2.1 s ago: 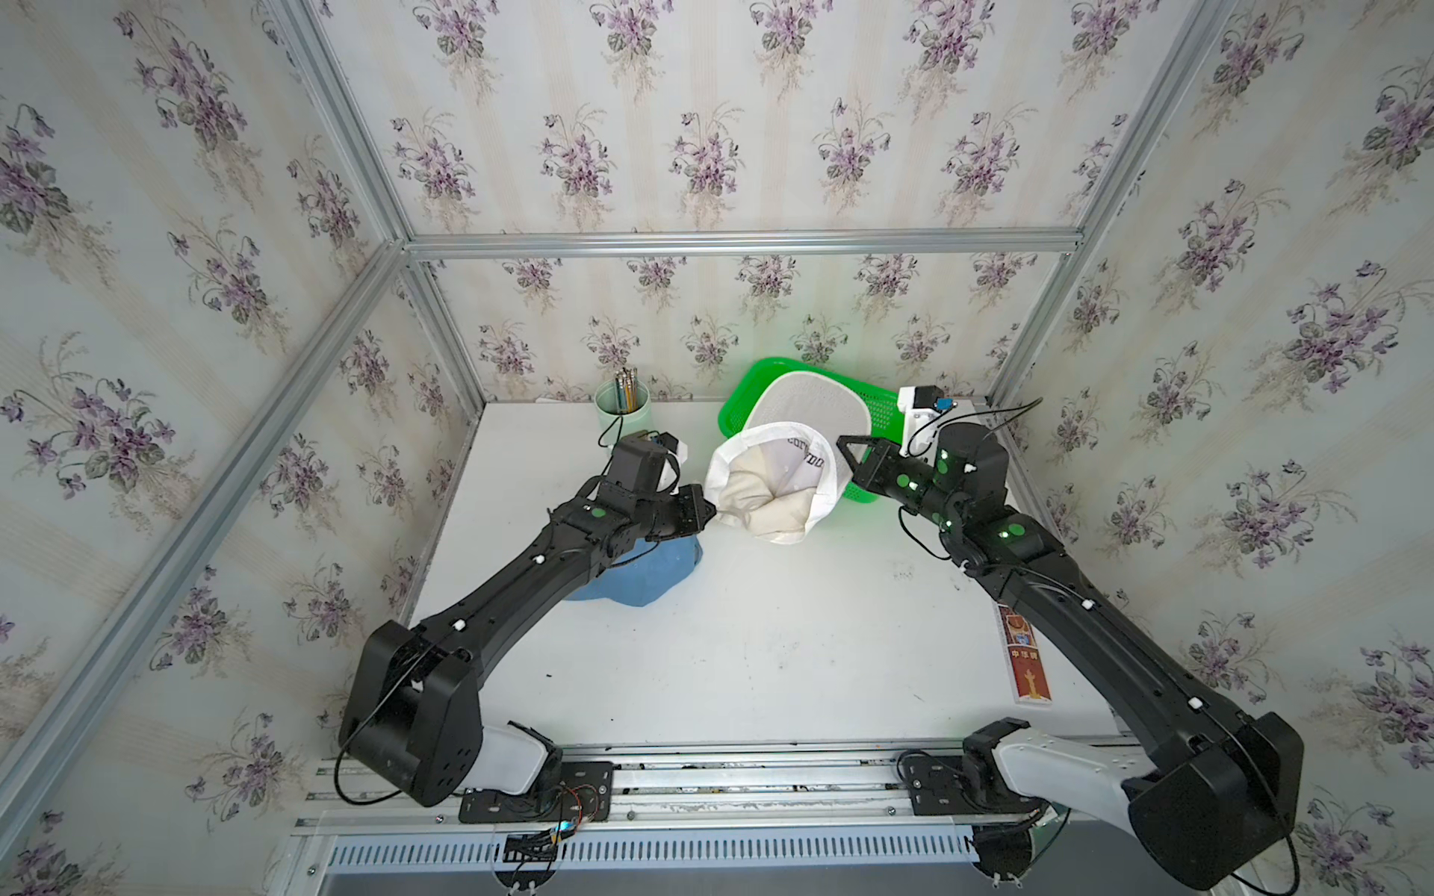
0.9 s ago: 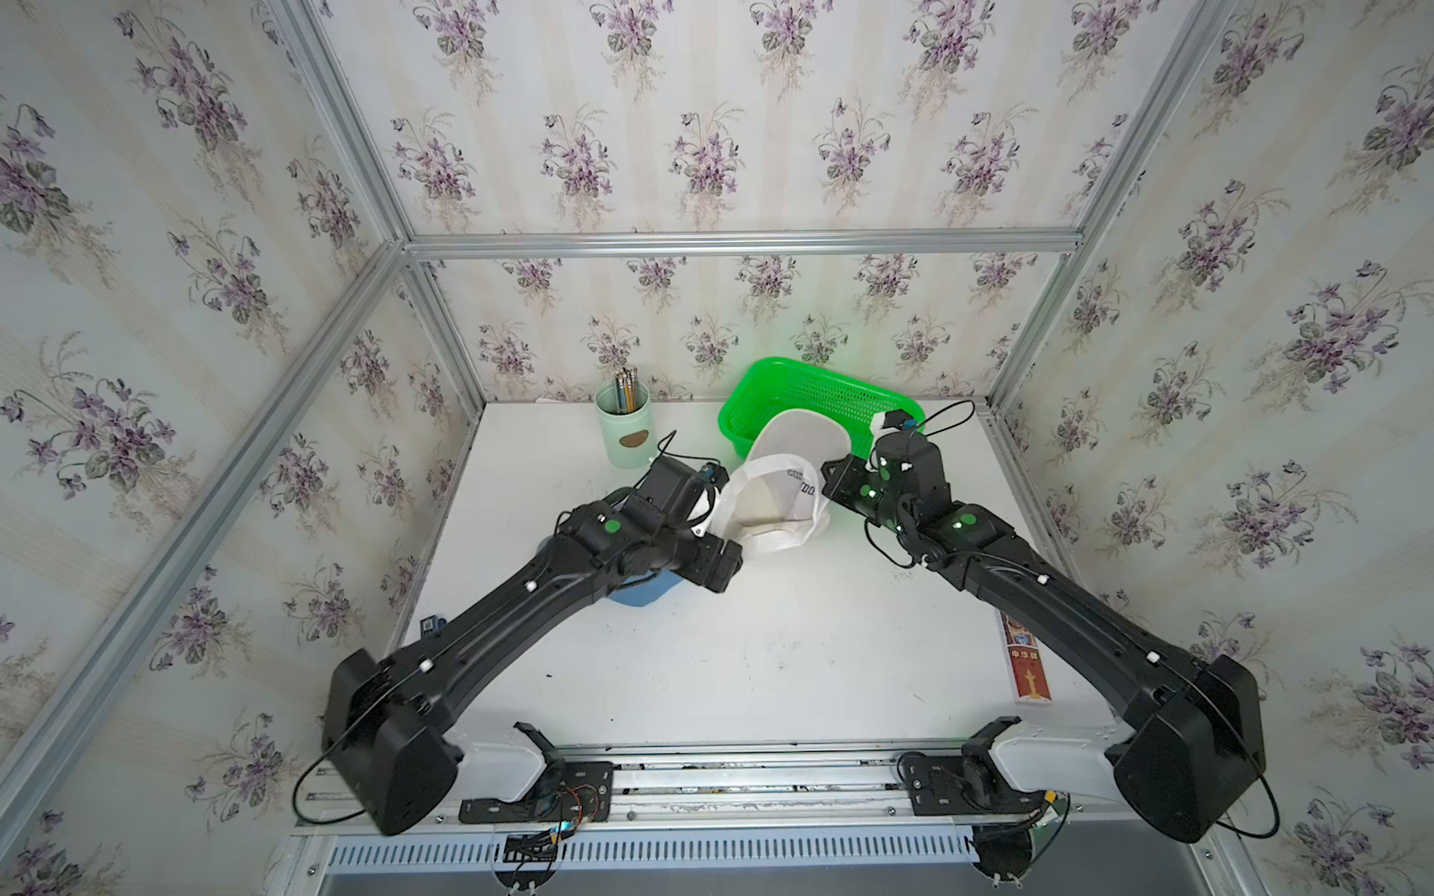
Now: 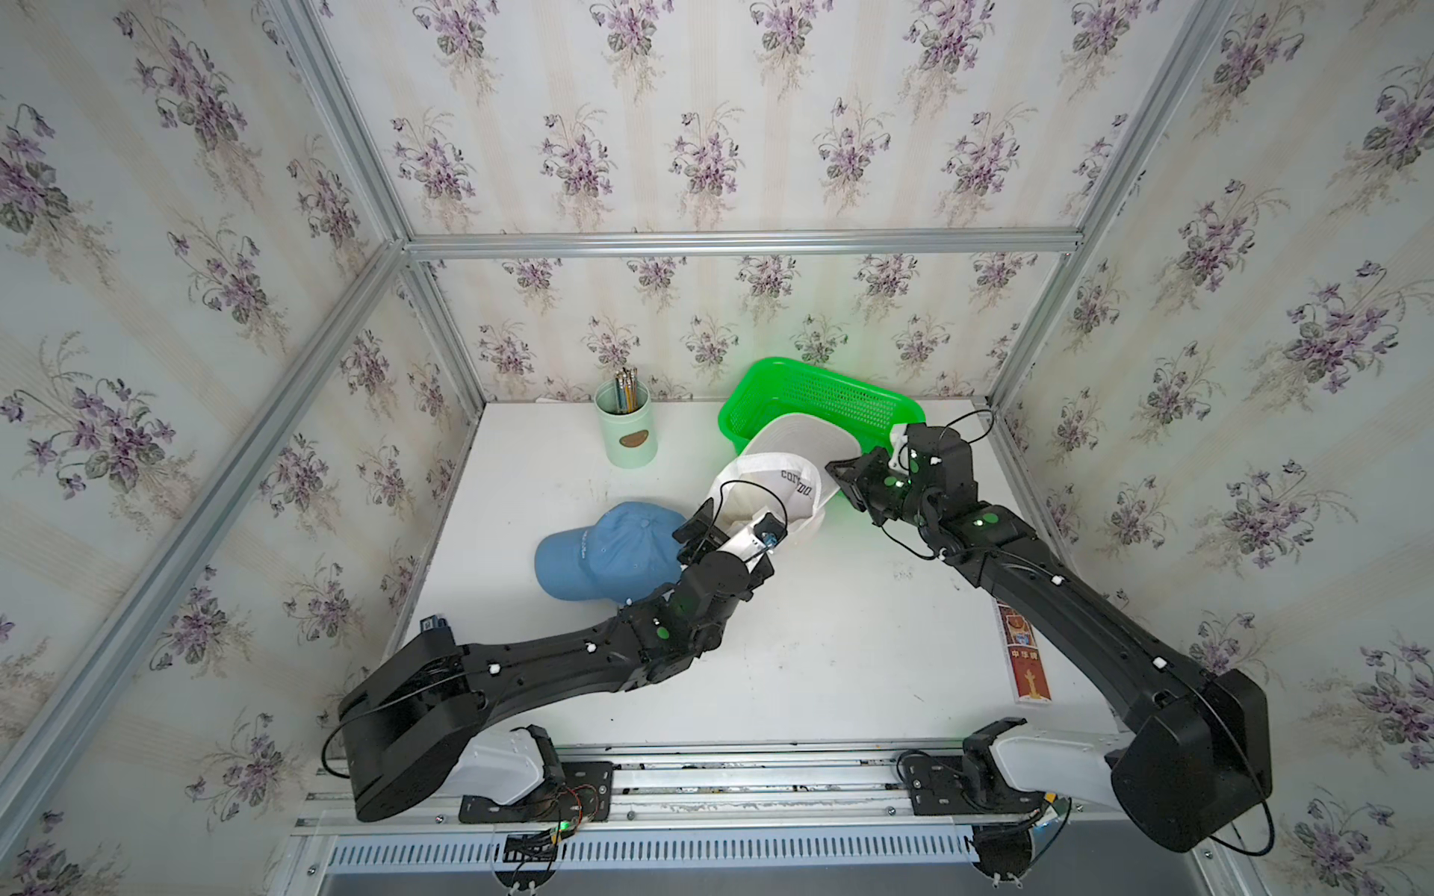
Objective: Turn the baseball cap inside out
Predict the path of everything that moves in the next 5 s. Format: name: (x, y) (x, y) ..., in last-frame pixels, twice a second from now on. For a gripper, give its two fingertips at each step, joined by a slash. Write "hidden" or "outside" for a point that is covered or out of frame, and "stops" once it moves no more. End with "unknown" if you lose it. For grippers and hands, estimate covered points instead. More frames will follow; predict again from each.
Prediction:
white baseball cap: (782, 482) (791, 466) (784, 477) (786, 477) (788, 480) (776, 464) (771, 452) stops
robot's left gripper: (713, 502)/(756, 538) (765, 521)/(769, 526) (811, 590)/(813, 596) (777, 564)/(795, 619) (752, 493)/(782, 522) (757, 518)/(774, 535) (738, 490)/(772, 511) (753, 481)/(787, 500) (773, 464)/(798, 477) (740, 447)/(780, 466) (729, 476)/(761, 498)
robot's right gripper: (829, 466)/(830, 468) (837, 447)/(839, 449) (821, 448)/(824, 450) (825, 446)/(827, 447) (823, 445)/(825, 445) (813, 433)/(814, 433) (819, 419)/(820, 420) (812, 433)/(814, 434) (806, 436)/(806, 438) (814, 419)/(816, 420) (810, 426)/(812, 427)

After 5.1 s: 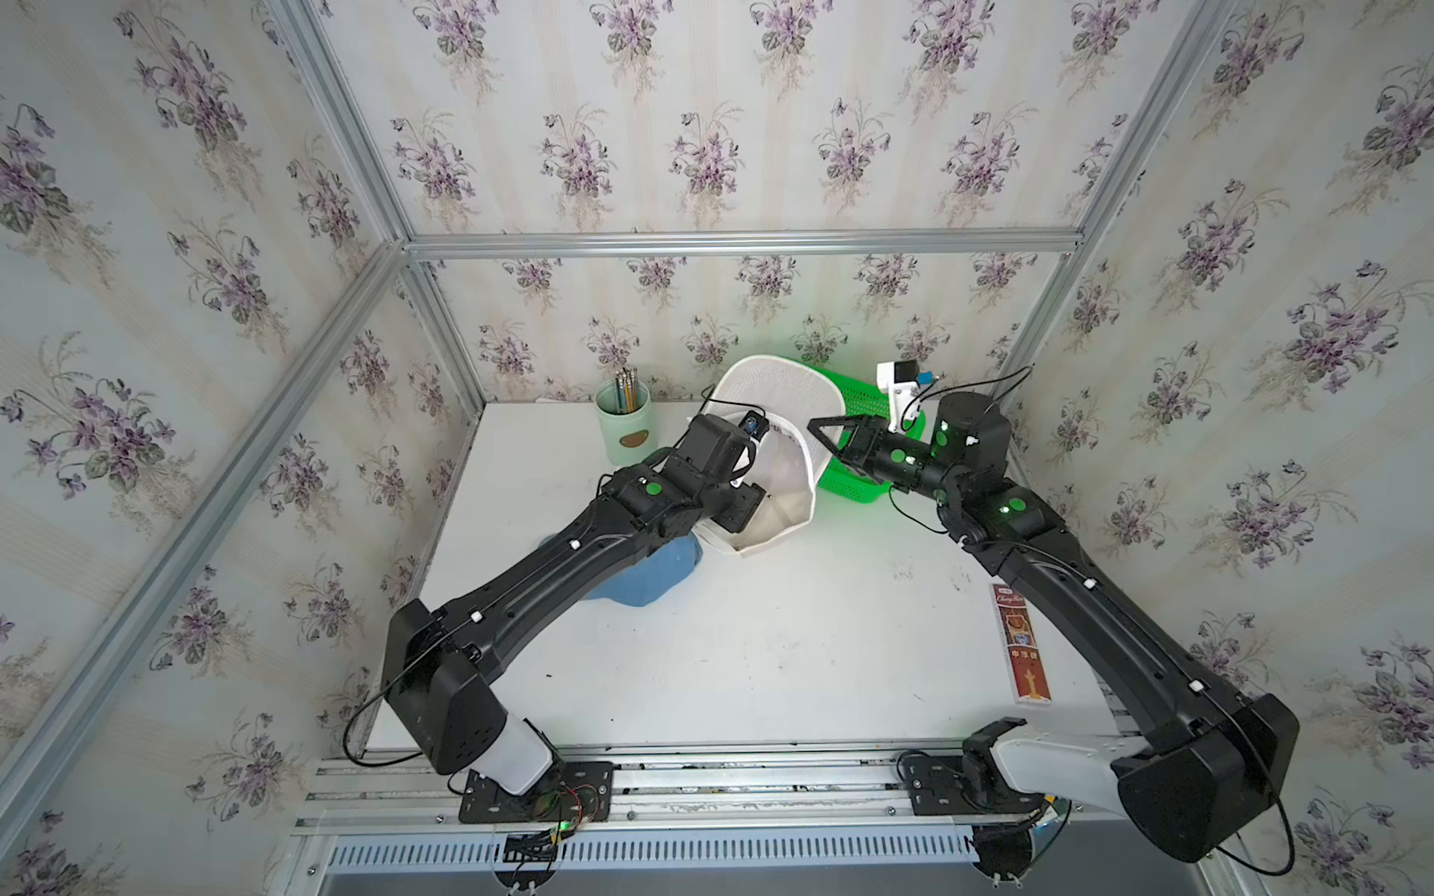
white baseball cap: (768, 455) (768, 435) (767, 455) (756, 466) (751, 463) (749, 456) (747, 449) (746, 448) (747, 448) (755, 451) (765, 502)
robot's left gripper: (721, 473)/(755, 495) (704, 465)/(739, 484) (682, 440)/(727, 455) (674, 447)/(710, 458) (704, 459)/(706, 459) (685, 456)/(688, 457) (656, 448)/(694, 464) (738, 483)/(769, 524) (765, 498)/(781, 524) (785, 519)/(786, 522) (780, 516)/(781, 518)

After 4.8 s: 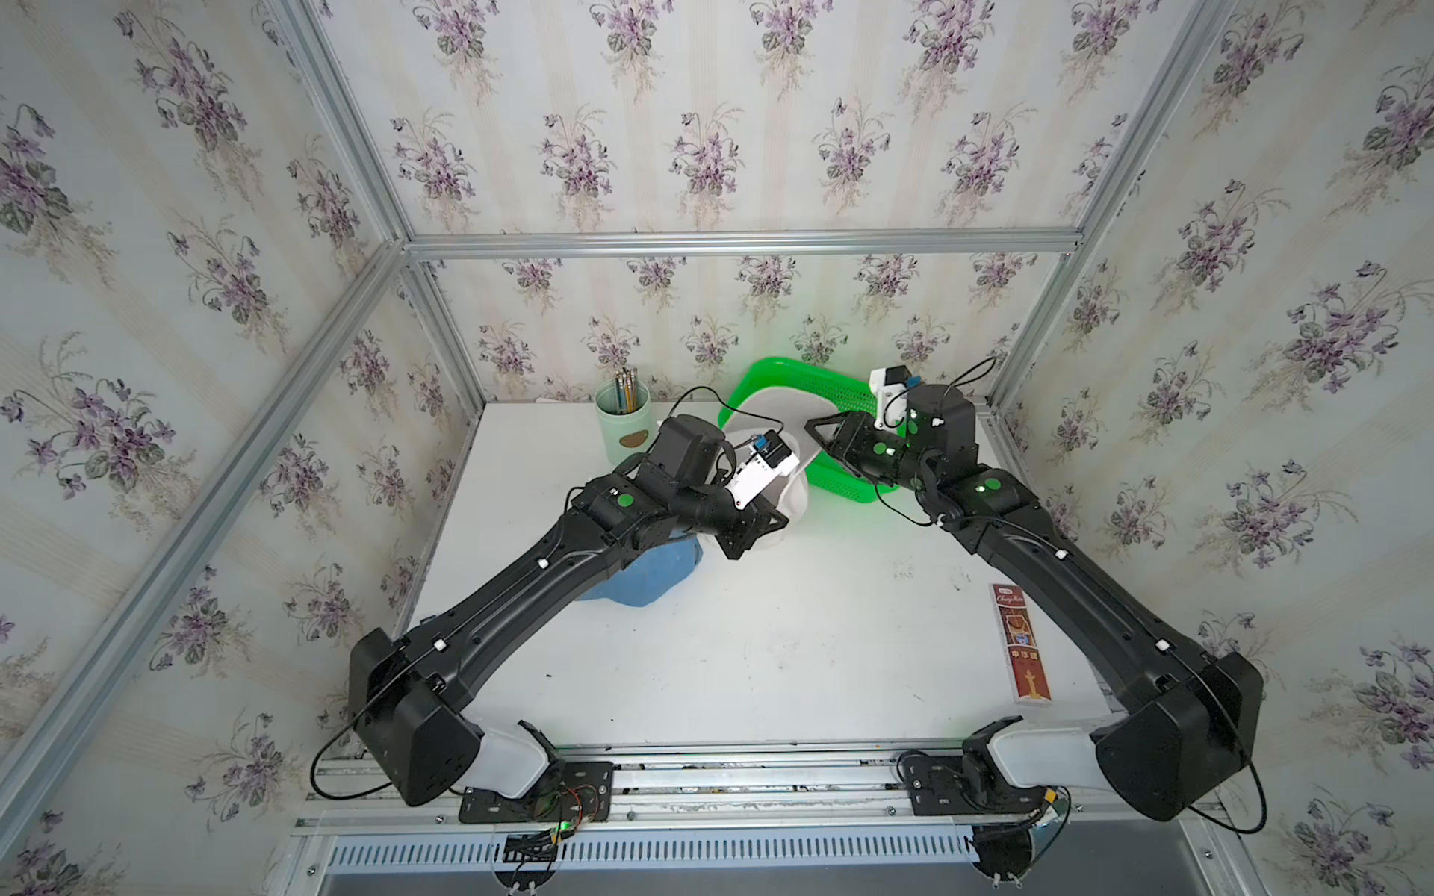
white baseball cap: (768, 461) (757, 582) (800, 505) (854, 535) (894, 598) (904, 596) (909, 587) (913, 579) (916, 571) stops
robot's left gripper: (785, 520)/(786, 522) (770, 507)/(771, 508) (789, 496)/(790, 497) (869, 537)/(870, 538) (912, 541)/(915, 541) (887, 559)/(895, 560) (816, 530)/(839, 535) (701, 509)/(754, 528) (629, 505)/(689, 518) stops
robot's right gripper: (809, 424)/(818, 432) (830, 427)/(848, 432) (856, 443)/(879, 447) (886, 432)/(910, 437) (896, 424)/(921, 431) (899, 421)/(923, 429) (893, 447)/(919, 455) (836, 499)/(865, 494) (808, 553)/(835, 540) (826, 574)/(850, 558) (832, 586)/(855, 568)

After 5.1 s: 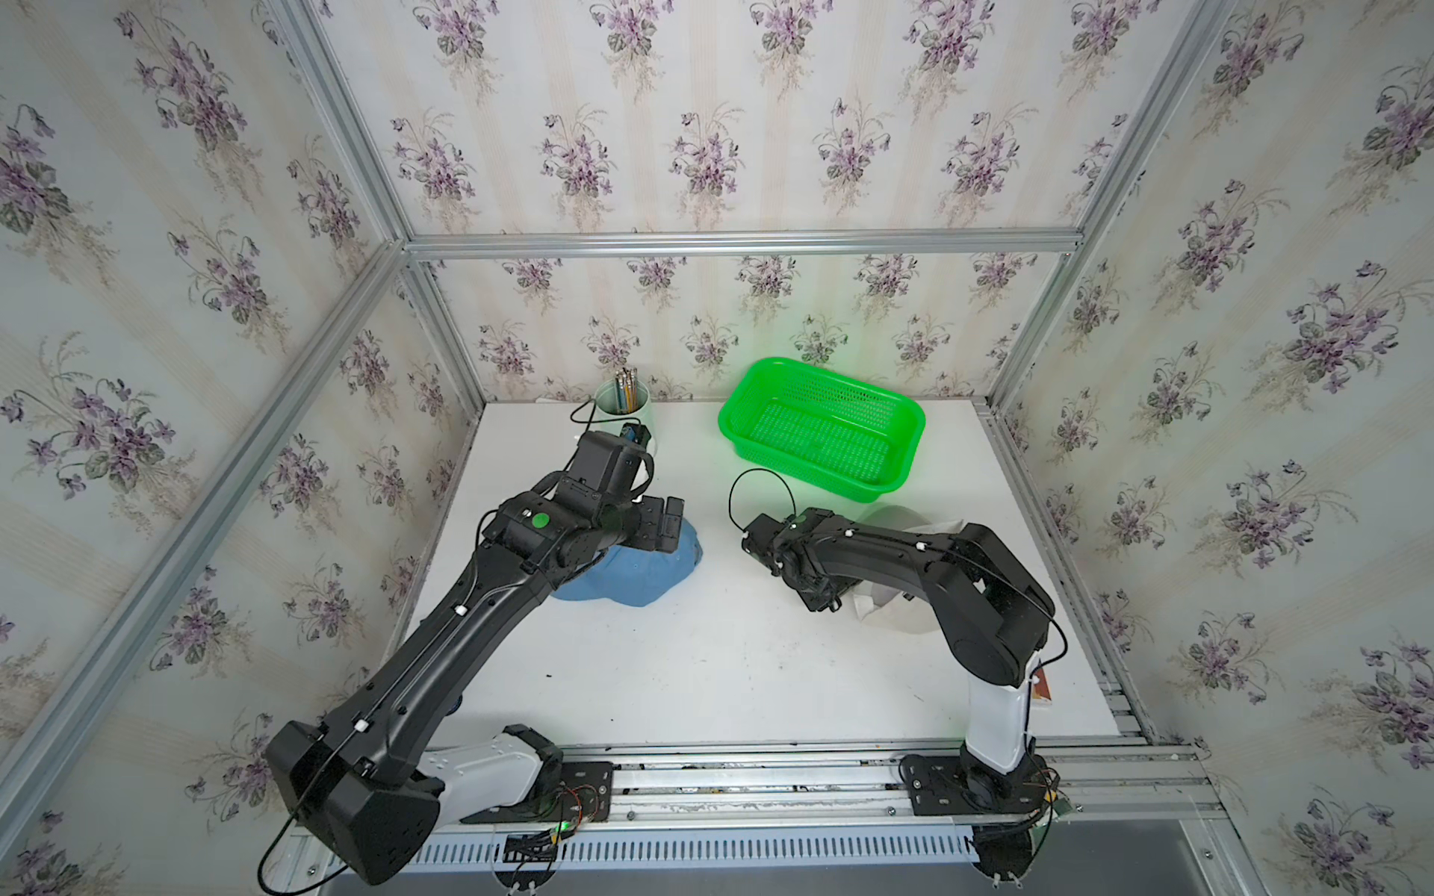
white baseball cap: (905, 569) (899, 575) (856, 584) (800, 591) (766, 599) (780, 585) (805, 579) (822, 589) (822, 589) (822, 589) (766, 595)
robot's left gripper: (619, 505)/(679, 516) (622, 504)/(682, 515) (627, 501)/(687, 512) (634, 495)/(693, 506) (634, 491)/(693, 502) stops
robot's right gripper: (834, 589)/(857, 572) (865, 571)/(867, 570) (809, 514)/(812, 514) (780, 516)/(782, 516) (791, 550)/(792, 552) (809, 533)/(811, 537) (833, 524)/(843, 539) (872, 529)/(894, 544) (869, 523)/(897, 533) (880, 565)/(909, 574) (821, 569)/(847, 578)

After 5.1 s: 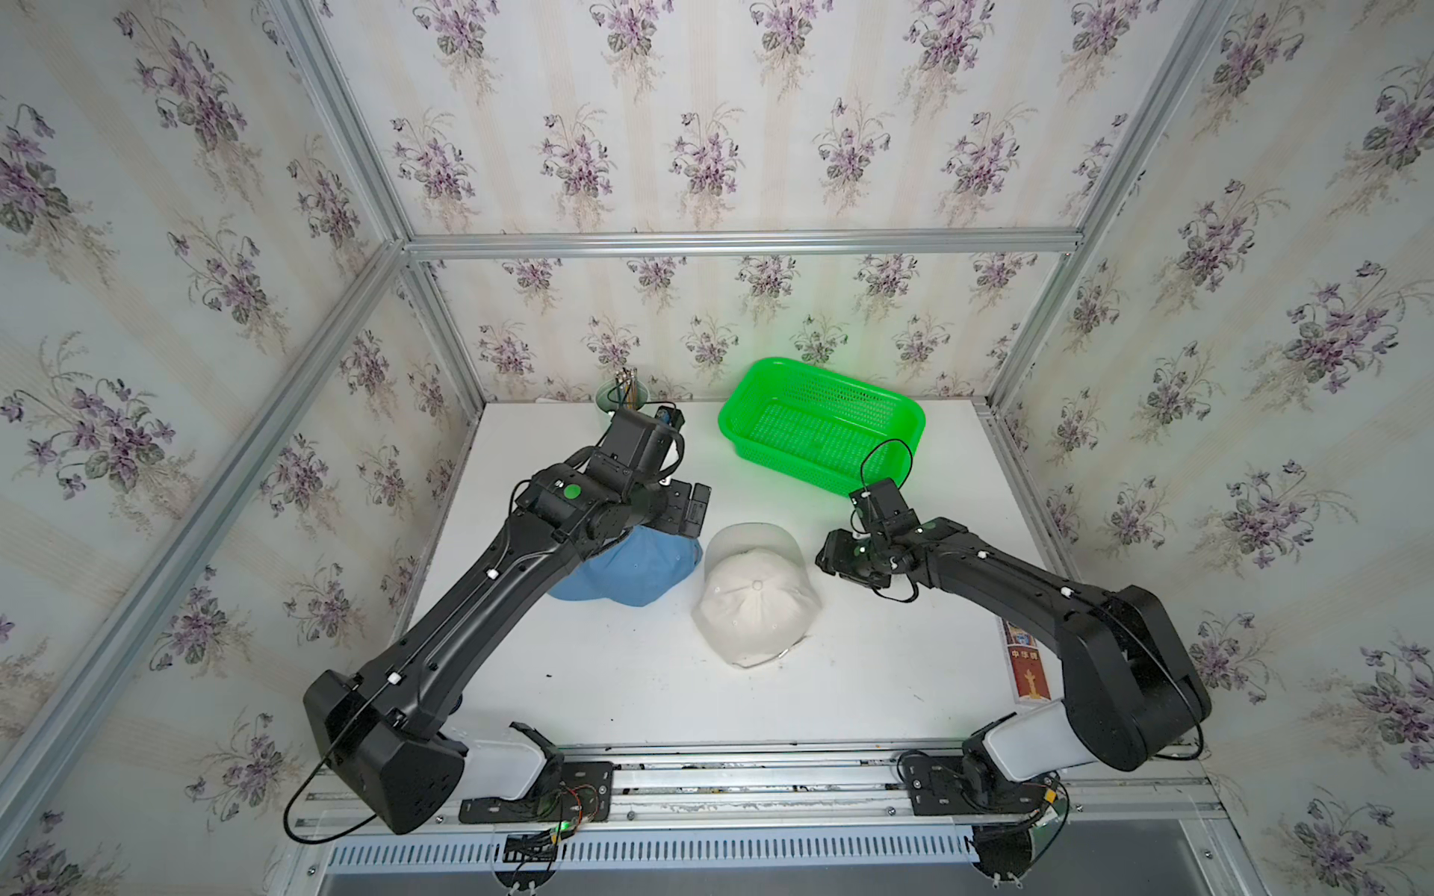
robot's left gripper: (645, 487)/(704, 504) (725, 605)/(767, 660) (744, 666)/(776, 725) (761, 661)/(793, 714) (758, 653)/(792, 702) (773, 667)/(802, 711) (779, 679)/(805, 723) (728, 553)/(769, 583) (626, 498)/(680, 504) (607, 495)/(663, 500) (604, 492)/(661, 497)
robot's right gripper: (818, 561)/(844, 570) (833, 531)/(861, 539) (830, 522)/(858, 529) (830, 521)/(858, 528) (826, 523)/(853, 530) (824, 526)/(851, 533) (823, 524)/(849, 531) (819, 515)/(845, 521) (830, 579)/(859, 582) (804, 609)/(831, 609) (815, 577)/(843, 575)

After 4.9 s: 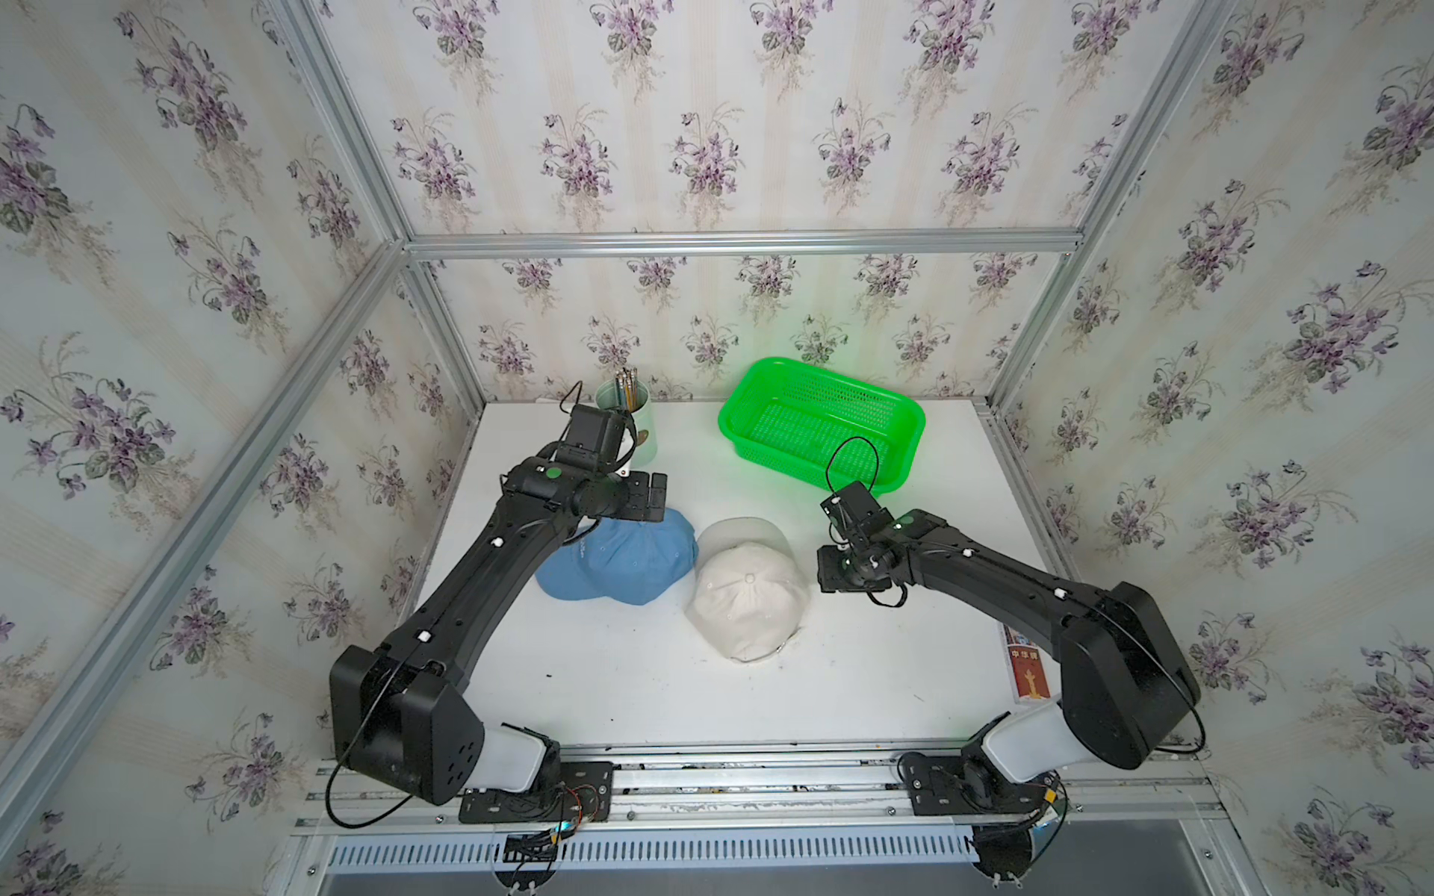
robot's left gripper: (607, 493)/(663, 497) (594, 491)/(652, 495) (585, 488)/(643, 490) (581, 481)/(640, 482) (542, 458)/(603, 453) (496, 519)/(556, 506) (509, 526)/(567, 520) (532, 530)/(586, 528) (481, 504)/(539, 488) (483, 562)/(535, 540) (500, 580)/(551, 558)
robot's right gripper: (819, 579)/(848, 579) (802, 579)/(828, 576) (790, 597)/(817, 594) (810, 574)/(838, 574) (828, 465)/(881, 473) (933, 473)/(990, 492) (940, 512)/(996, 530) (925, 512)/(980, 523) stops

